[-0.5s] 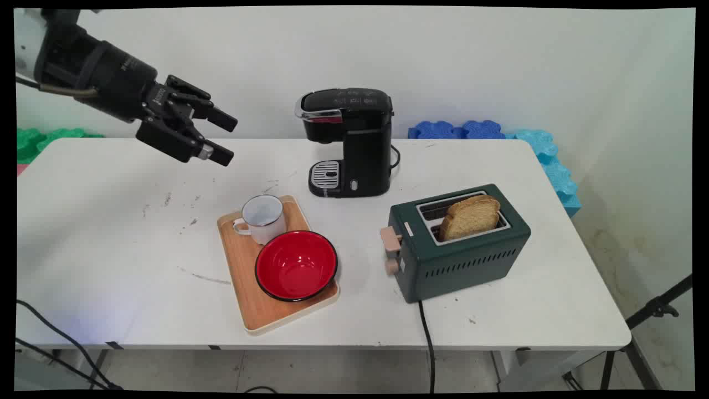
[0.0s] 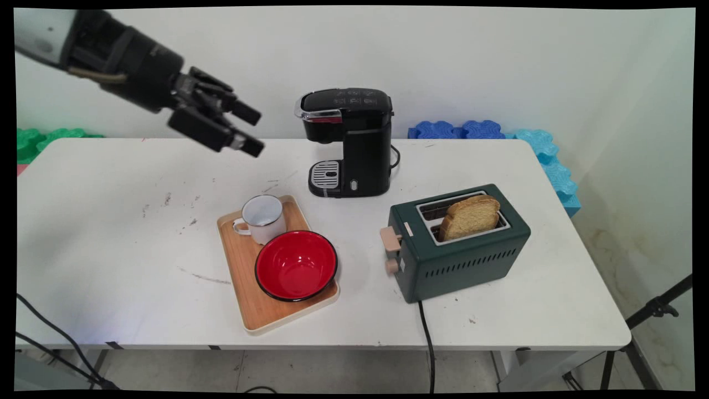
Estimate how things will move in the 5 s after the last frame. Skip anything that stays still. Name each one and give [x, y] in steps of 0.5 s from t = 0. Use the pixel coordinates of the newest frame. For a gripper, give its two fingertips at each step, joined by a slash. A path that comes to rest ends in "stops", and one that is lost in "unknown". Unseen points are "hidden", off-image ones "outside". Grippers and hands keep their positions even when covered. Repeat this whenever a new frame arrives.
black robot gripper: [260, 150]/[258, 119] [319, 166]/[319, 148] [378, 183]/[380, 177] [388, 195]/[391, 191] [391, 207]/[394, 203] [394, 219]/[397, 214] [390, 225]/[394, 220] [385, 230]/[389, 225] [384, 232]/[388, 227] [385, 236]/[390, 231] [387, 240]/[391, 235]

